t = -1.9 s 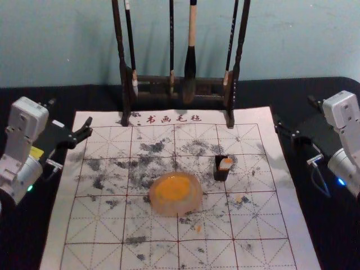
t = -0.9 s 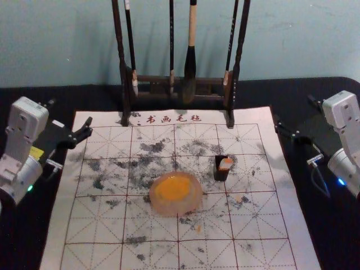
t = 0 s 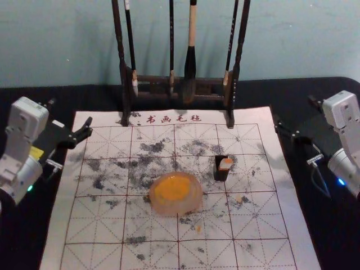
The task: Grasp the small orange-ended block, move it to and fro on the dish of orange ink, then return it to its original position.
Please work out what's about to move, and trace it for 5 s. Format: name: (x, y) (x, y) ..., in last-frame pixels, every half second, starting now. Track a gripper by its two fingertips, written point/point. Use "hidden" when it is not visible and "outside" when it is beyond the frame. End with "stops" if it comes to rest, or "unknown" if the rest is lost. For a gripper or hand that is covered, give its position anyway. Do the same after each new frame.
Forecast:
orange ink stick: (224, 167) (224, 167) (224, 167) (224, 167) (224, 167) (224, 167) (224, 167) (224, 167) (224, 167) (225, 166) (221, 160)
robot's right gripper: (276, 115)/(309, 96) (260, 127)/(288, 103) (236, 161)/(252, 128) (226, 172)/(235, 137) (220, 178)/(226, 142) (215, 174)/(221, 140) (216, 177)/(221, 143) (216, 176)/(221, 143) (216, 169)/(219, 149) (219, 162)/(220, 156) (219, 154)/(220, 149)

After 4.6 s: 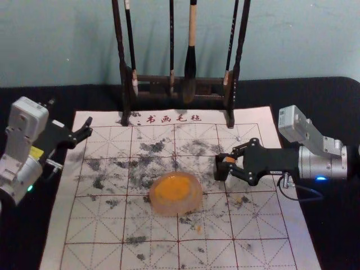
orange ink stick: (226, 166) (220, 158) (214, 151) (209, 143) (189, 159) (179, 167) (177, 171) (179, 174) (184, 179) (183, 186) (178, 185)
robot's right gripper: (219, 162)/(220, 156) (219, 150)/(220, 145) (224, 138)/(225, 132) (204, 135)/(205, 130) (181, 153)/(182, 147) (171, 160)/(171, 155) (169, 164)/(169, 159) (171, 167)/(171, 162) (177, 172)/(177, 166) (175, 182)/(175, 177) (168, 185)/(167, 180)

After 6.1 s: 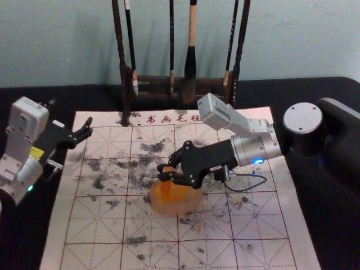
orange ink stick: (166, 180) (172, 178) (177, 176) (182, 178) (186, 181) (180, 183) (174, 185) (171, 185) (172, 181) (174, 177) (179, 177)
robot's right gripper: (158, 175)/(158, 169) (165, 171)/(165, 166) (170, 171)/(169, 165) (175, 172)/(174, 167) (178, 175)/(178, 170) (176, 184)/(175, 178) (167, 184)/(167, 179) (160, 178)/(159, 172) (161, 173)/(160, 168) (166, 171)/(165, 166) (171, 171)/(171, 166)

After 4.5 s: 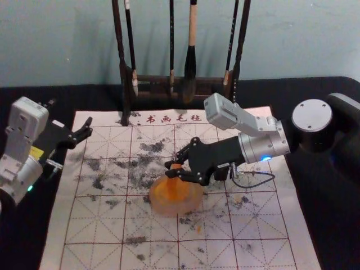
orange ink stick: (174, 177) (179, 177) (183, 181) (185, 186) (179, 190) (175, 187) (173, 182) (172, 177) (174, 175) (177, 173) (179, 169)
robot's right gripper: (166, 171)/(165, 166) (171, 171)/(171, 166) (176, 175)/(176, 170) (177, 181)/(177, 175) (172, 186)/(171, 180) (163, 183)/(163, 177) (159, 176)/(159, 170) (160, 170)/(160, 165) (167, 170)/(167, 164) (169, 170)/(169, 164) (171, 164)/(171, 158)

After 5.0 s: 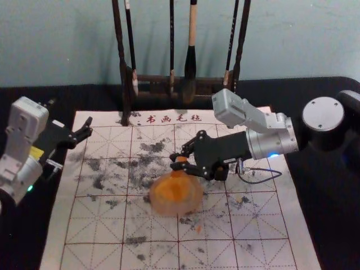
orange ink stick: (179, 169) (189, 152) (215, 151) (221, 153) (227, 154) (225, 157) (222, 163) (223, 164) (223, 165) stops
robot's right gripper: (171, 164)/(171, 158) (182, 149)/(182, 143) (209, 147)/(209, 141) (221, 149)/(221, 144) (221, 149)/(221, 143) (218, 151)/(219, 146) (215, 158)/(215, 153) (215, 158)/(215, 153) (213, 162)/(215, 149) (211, 170)/(216, 140) (221, 121)/(243, 92)

